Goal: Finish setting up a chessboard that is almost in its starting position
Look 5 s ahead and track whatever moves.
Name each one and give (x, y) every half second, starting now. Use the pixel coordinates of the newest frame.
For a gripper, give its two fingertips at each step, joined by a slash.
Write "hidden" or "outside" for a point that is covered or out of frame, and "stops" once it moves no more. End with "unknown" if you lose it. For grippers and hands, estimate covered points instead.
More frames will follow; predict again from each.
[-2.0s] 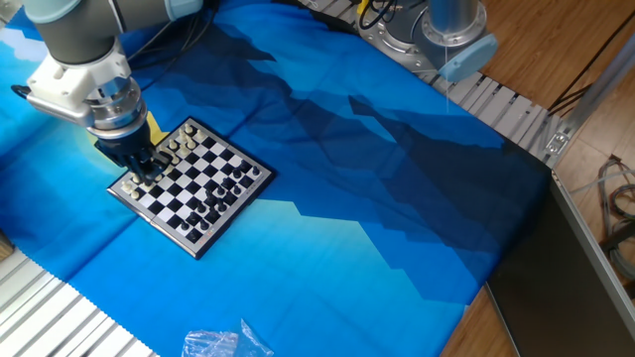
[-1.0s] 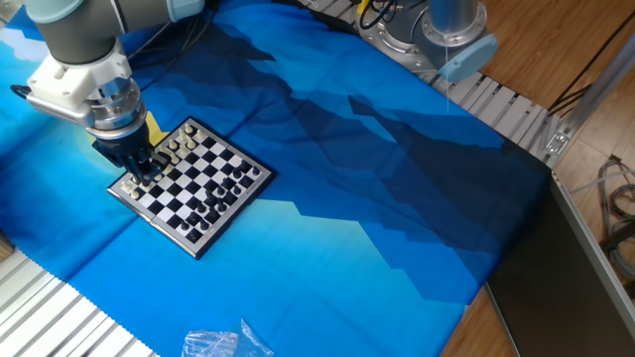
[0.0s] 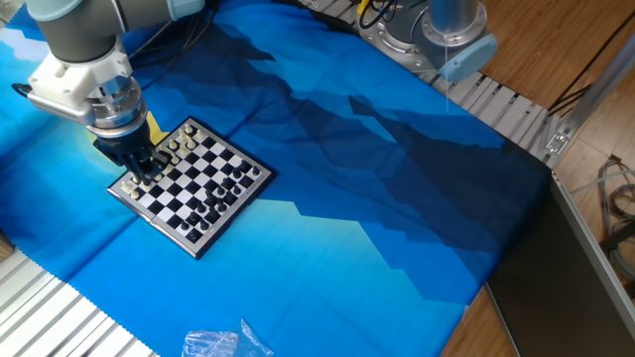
gripper: (151, 182)/(142, 179) (151, 184)/(140, 180) (150, 185)/(138, 181) (149, 185)/(137, 181) (149, 181)/(137, 176) (147, 166)/(144, 165) (144, 164)/(143, 163) (140, 169)/(139, 169) (152, 170)/(151, 169) (185, 166)/(185, 166) (190, 168)/(189, 167)

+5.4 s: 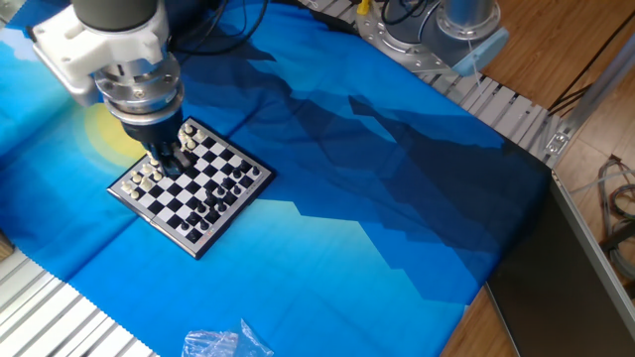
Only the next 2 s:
gripper: (171, 169)/(170, 169) (165, 170)/(165, 170) (166, 178)/(165, 178) (185, 175)/(184, 175) (203, 181)/(203, 180)

